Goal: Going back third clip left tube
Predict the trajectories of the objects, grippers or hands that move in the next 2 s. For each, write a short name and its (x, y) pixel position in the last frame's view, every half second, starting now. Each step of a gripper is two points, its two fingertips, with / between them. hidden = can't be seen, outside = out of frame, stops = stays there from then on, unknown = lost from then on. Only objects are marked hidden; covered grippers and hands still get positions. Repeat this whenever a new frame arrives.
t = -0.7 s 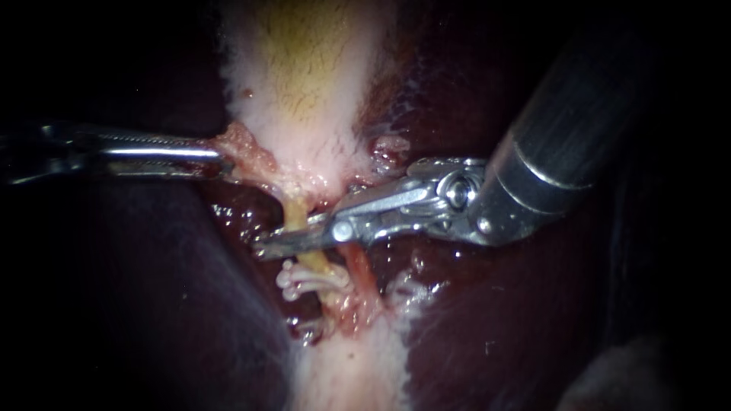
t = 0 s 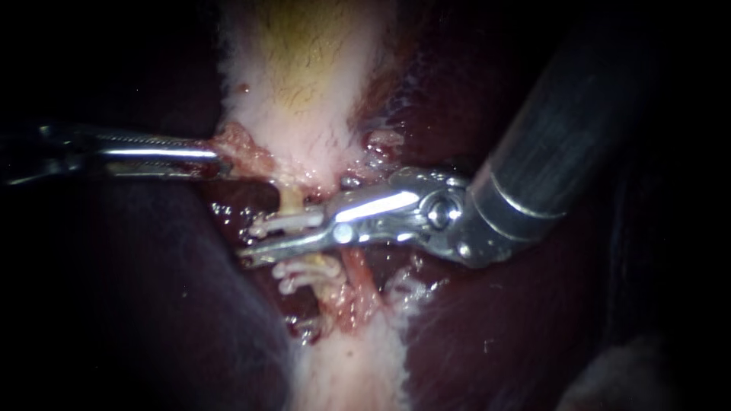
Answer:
white surgical clip: (287, 223) (292, 218) (299, 217) (305, 216) (312, 216)
left gripper: (226, 152)/(228, 171) (226, 153)/(228, 171) (235, 152)/(238, 171) (247, 152)/(249, 170) (258, 151)/(260, 169)
right gripper: (250, 227)/(241, 259) (297, 199)/(284, 250) (344, 195)/(335, 253) (392, 197)/(389, 259) (440, 200)/(443, 266)

